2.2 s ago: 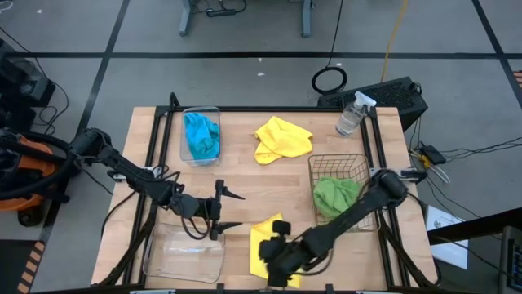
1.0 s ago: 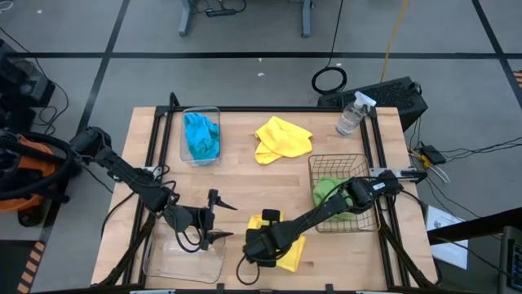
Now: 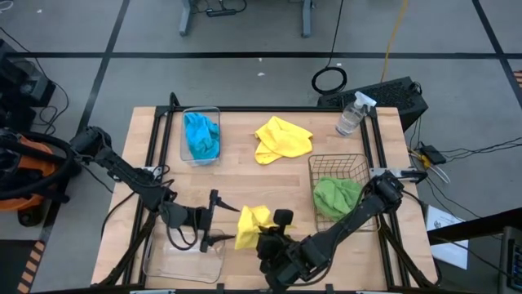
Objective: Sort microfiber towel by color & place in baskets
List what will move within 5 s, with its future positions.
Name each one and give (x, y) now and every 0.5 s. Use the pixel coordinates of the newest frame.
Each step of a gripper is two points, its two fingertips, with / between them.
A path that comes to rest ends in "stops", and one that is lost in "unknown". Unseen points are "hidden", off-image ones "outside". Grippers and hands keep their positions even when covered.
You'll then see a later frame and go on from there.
yellow microfiber towel: (258, 228) (256, 226) (255, 222) (252, 220) (252, 221) (253, 224) (251, 225) (248, 224) (245, 213) (245, 202) (246, 211)
robot's left gripper: (239, 213)/(235, 237) (234, 231)/(224, 257) (233, 231)/(224, 257) (242, 227)/(235, 252) (250, 212)/(246, 237) (250, 214)/(245, 236) (248, 225)/(247, 227) (239, 219)/(238, 220) (236, 205)/(236, 207) (237, 199)/(237, 200) (239, 208)/(239, 210)
robot's right gripper: (258, 228)/(258, 228) (261, 227)/(261, 227) (260, 222)/(260, 221) (255, 221)/(255, 220) (255, 221)/(255, 221) (252, 227)/(253, 227) (251, 231)/(253, 224) (266, 235)/(271, 224) (268, 232)/(269, 231) (263, 229)/(272, 216) (251, 211)/(261, 197)

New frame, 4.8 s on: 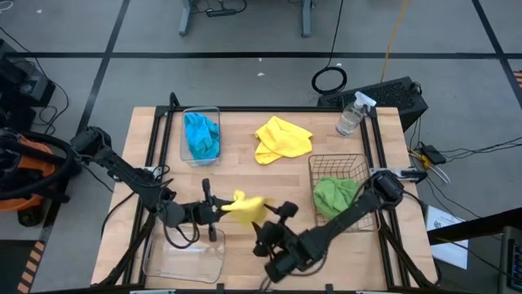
yellow microfiber towel: (247, 208) (245, 216) (244, 223) (241, 226) (237, 226) (233, 225) (232, 220) (234, 214) (237, 212) (240, 213) (228, 225)
robot's left gripper: (238, 204)/(238, 206) (239, 216)/(239, 218) (239, 225)/(238, 228) (239, 227)/(238, 229) (241, 215)/(239, 230) (232, 218)/(229, 235) (224, 206)/(225, 224) (211, 216)/(211, 234) (229, 212)/(230, 230) (233, 214)/(233, 223) (229, 220)/(229, 221)
robot's right gripper: (253, 220)/(264, 204) (252, 211)/(255, 207) (250, 225)/(250, 225) (244, 226)/(244, 226) (236, 233)/(236, 233) (235, 230)/(235, 230) (235, 230)/(235, 230) (235, 224)/(235, 223) (235, 223)/(235, 223) (235, 225)/(235, 225) (240, 246)/(242, 235)

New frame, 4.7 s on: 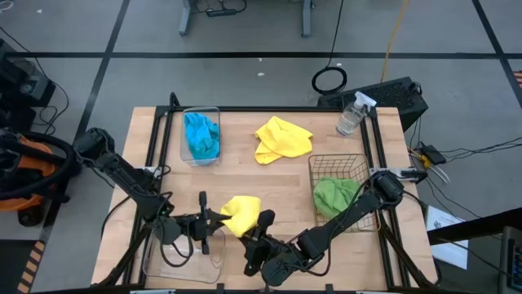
yellow microfiber towel: (241, 214) (219, 233) (197, 242) (199, 239) (202, 244) (202, 246) (200, 250) stops
robot's left gripper: (233, 219)/(233, 220) (216, 229)/(216, 230) (181, 243)/(181, 244) (190, 238)/(189, 239) (194, 240)/(193, 243) (193, 240)/(189, 252) (184, 256)/(177, 269) (189, 246)/(183, 259) (201, 246)/(200, 247) (203, 247)/(203, 248) (204, 242)/(203, 243)
robot's right gripper: (235, 233)/(236, 229) (247, 256)/(249, 242) (256, 260)/(258, 250) (255, 255)/(257, 246) (255, 255)/(257, 246) (254, 254)/(257, 246) (254, 252)/(256, 244) (252, 248)/(255, 240) (255, 247)/(258, 239) (254, 244)/(257, 236) (245, 203)/(247, 196)

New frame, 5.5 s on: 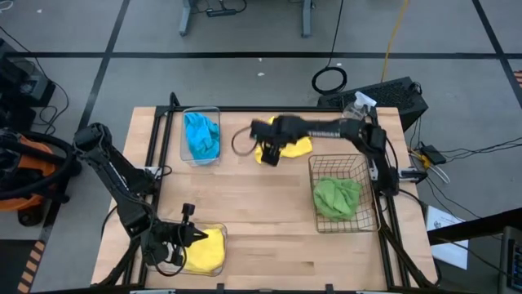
yellow microfiber towel: (282, 140) (282, 140) (282, 145) (275, 164) (257, 201) (248, 222) (248, 227) (250, 234) (252, 242) (252, 248) (251, 250)
robot's left gripper: (207, 235)/(207, 236) (207, 235)/(207, 236) (208, 234)/(208, 235) (208, 233)/(208, 234) (216, 228)/(216, 231) (227, 217)/(227, 234) (234, 220)/(233, 241) (235, 222)/(234, 245) (228, 234)/(224, 257) (246, 231)/(242, 254) (248, 252)/(245, 258)
robot's right gripper: (271, 149)/(275, 139) (276, 138)/(284, 126) (276, 144)/(280, 137) (272, 156)/(272, 156) (259, 196)/(259, 196) (249, 224)/(249, 223) (244, 227)/(244, 226) (247, 246)/(247, 246) (255, 253)/(255, 253) (250, 246)/(250, 246) (249, 243)/(249, 242)

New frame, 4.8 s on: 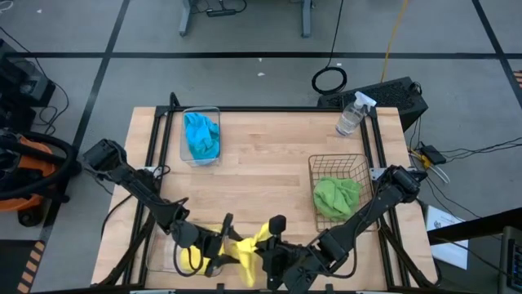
yellow microfiber towel: (251, 251) (252, 249) (246, 237) (242, 228) (241, 230) (240, 236) (248, 247) (247, 263) (248, 248) (245, 244) (243, 244)
robot's left gripper: (250, 246)/(243, 263) (247, 254)/(246, 256) (240, 236)/(240, 237) (239, 229)/(239, 229) (239, 232)/(239, 233) (236, 242)/(235, 246) (227, 239)/(224, 251) (229, 243)/(224, 259) (241, 242)/(236, 261) (243, 238)/(239, 256) (248, 235)/(245, 254)
robot's right gripper: (249, 244)/(249, 244) (250, 242)/(250, 241) (266, 241)/(269, 231) (250, 268)/(252, 253) (233, 248)/(240, 229) (238, 238)/(238, 236) (250, 244)/(250, 244) (248, 269)/(248, 268) (245, 248)/(245, 247) (246, 242)/(246, 240) (239, 235)/(239, 233)

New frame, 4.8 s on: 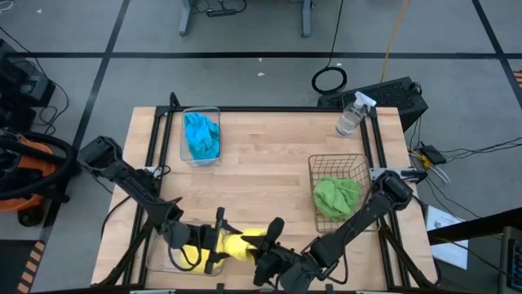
yellow microfiber towel: (243, 245) (242, 243) (237, 248) (212, 248) (197, 249) (189, 250) (181, 251) (178, 251) (180, 251) (187, 250) (189, 249)
robot's left gripper: (246, 236)/(243, 254) (248, 235)/(246, 252) (245, 245)/(245, 247) (210, 247)/(209, 248) (191, 237)/(190, 239) (188, 244)/(185, 252) (176, 246)/(168, 262) (159, 247)/(148, 264) (170, 244)/(163, 259) (187, 252)/(187, 253) (187, 238)/(186, 242)
robot's right gripper: (241, 238)/(241, 237) (239, 234)/(239, 233) (242, 246)/(245, 234) (259, 261)/(264, 246) (259, 259)/(263, 246) (259, 258)/(263, 246) (257, 254)/(261, 242) (254, 248)/(259, 237) stops

